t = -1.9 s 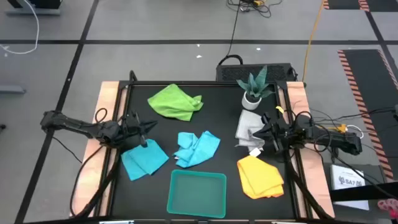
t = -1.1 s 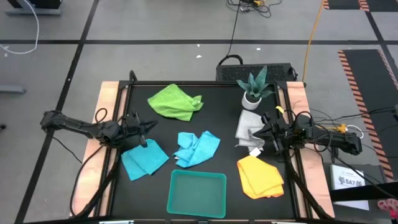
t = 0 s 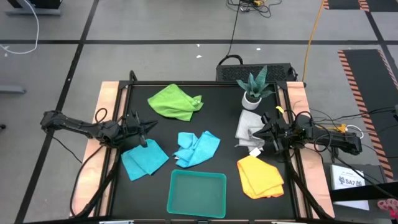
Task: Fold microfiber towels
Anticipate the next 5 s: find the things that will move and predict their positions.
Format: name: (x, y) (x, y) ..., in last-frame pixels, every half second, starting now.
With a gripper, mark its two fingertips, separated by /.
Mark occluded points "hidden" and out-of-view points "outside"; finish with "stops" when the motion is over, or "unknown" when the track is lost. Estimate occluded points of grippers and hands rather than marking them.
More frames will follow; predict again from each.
robot's left gripper: (159, 122)/(159, 123) (159, 122)/(159, 123) (159, 122)/(159, 123) (157, 119)/(157, 120) (156, 119)/(157, 119) (155, 116)/(155, 117) (155, 116)/(155, 117) (155, 116)/(155, 117) (155, 116)/(155, 117) (155, 115)/(155, 116) (154, 106)/(154, 107)
robot's right gripper: (252, 136)/(252, 136) (252, 135)/(252, 135) (255, 119)/(255, 119) (258, 113)/(258, 113) (257, 114)/(257, 114) (256, 115)/(256, 115) (254, 118)/(254, 118) (254, 118)/(254, 118) (253, 118)/(253, 118) (250, 121)/(250, 120) (247, 115)/(247, 113)

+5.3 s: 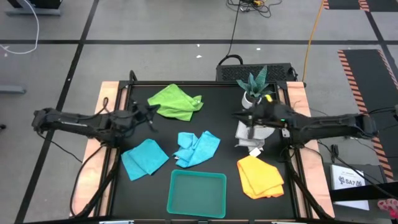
robot's right gripper: (232, 115)/(232, 114) (223, 123)/(224, 122) (215, 129)/(216, 124) (207, 134)/(207, 129) (202, 135)/(202, 131) (205, 138)/(205, 134) (206, 139)/(206, 135) (207, 139)/(207, 134) (206, 140)/(205, 135) (205, 138)/(205, 134) (207, 136)/(207, 136)

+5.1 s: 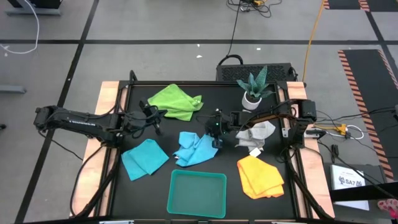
light blue microfiber towel: (197, 149) (197, 138) (198, 131) (200, 129) (203, 129) stops
robot's left gripper: (168, 110)/(168, 111) (172, 119)/(173, 119) (184, 126)/(184, 126) (190, 129)/(190, 130) (189, 137)/(189, 138) (188, 139)/(188, 140) (188, 137)/(188, 138) stops
robot's right gripper: (205, 133)/(205, 133) (207, 112)/(207, 112) (211, 108)/(211, 108) (212, 101)/(212, 101) (215, 106)/(215, 106) (222, 115)/(222, 115) (224, 122)/(224, 121) (226, 118)/(227, 114) (221, 116)/(221, 112) (224, 121)/(224, 117) (225, 120)/(225, 115)

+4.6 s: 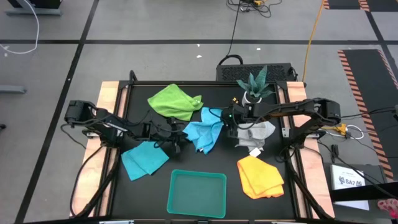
robot's left gripper: (188, 135)/(188, 136) (188, 134)/(188, 135) (188, 130)/(188, 131) (187, 130)/(187, 130) (187, 130)/(188, 130) (187, 130)/(188, 130) (187, 130)/(188, 131) (187, 131)/(188, 132) (191, 141)/(191, 141) (194, 143)/(195, 148) (196, 145)/(196, 152)
robot's right gripper: (225, 122)/(225, 117) (222, 117)/(223, 113) (218, 115)/(219, 110) (222, 118)/(222, 114) (222, 122)/(222, 118) (221, 117)/(221, 112) stops

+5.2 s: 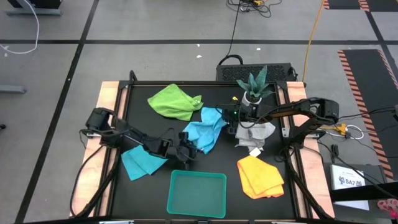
light blue microfiber towel: (205, 129) (205, 129) (205, 129) (205, 129) (205, 130) (205, 130) (203, 132) (202, 121) (202, 104) (203, 85) (207, 81)
robot's left gripper: (196, 146)/(196, 153) (200, 142)/(201, 148) (200, 140)/(202, 146) (203, 144)/(205, 149) (200, 135)/(203, 140) (199, 137)/(199, 137) (190, 125)/(191, 125) (183, 105)/(183, 105) (178, 81)/(178, 81) (176, 61)/(176, 61) (182, 62)/(182, 62)
robot's right gripper: (222, 115)/(222, 115) (222, 115)/(222, 115) (222, 115)/(222, 115) (222, 115)/(222, 115) (222, 115)/(222, 115) (222, 115)/(222, 115) (221, 116)/(221, 116) (227, 102)/(227, 102) (231, 82)/(231, 82) (240, 59)/(240, 59) (241, 60)/(241, 60)

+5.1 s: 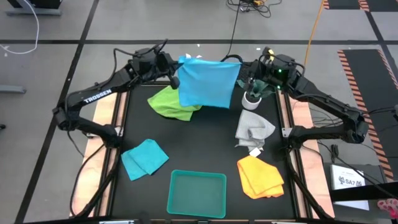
light blue microfiber towel: (208, 82) (205, 70) (207, 81) (208, 93) (206, 106) (205, 119) (205, 126) (204, 130) (204, 129) (204, 125) (203, 122)
robot's left gripper: (183, 62)/(183, 62) (181, 47)/(181, 47) (186, 62)/(186, 62) (187, 85)/(187, 86) (183, 110)/(183, 110) (181, 132)/(181, 132) (182, 146)/(182, 146) (184, 154)/(184, 154) (183, 142)/(183, 142) (182, 124)/(182, 124) (183, 110)/(183, 110)
robot's right gripper: (241, 62)/(241, 62) (243, 54)/(243, 54) (239, 66)/(239, 66) (234, 89)/(234, 89) (235, 114)/(235, 114) (231, 137)/(231, 137) (232, 150)/(232, 150) (232, 159)/(232, 159) (229, 151)/(229, 151) (227, 128)/(227, 128) (231, 113)/(231, 113)

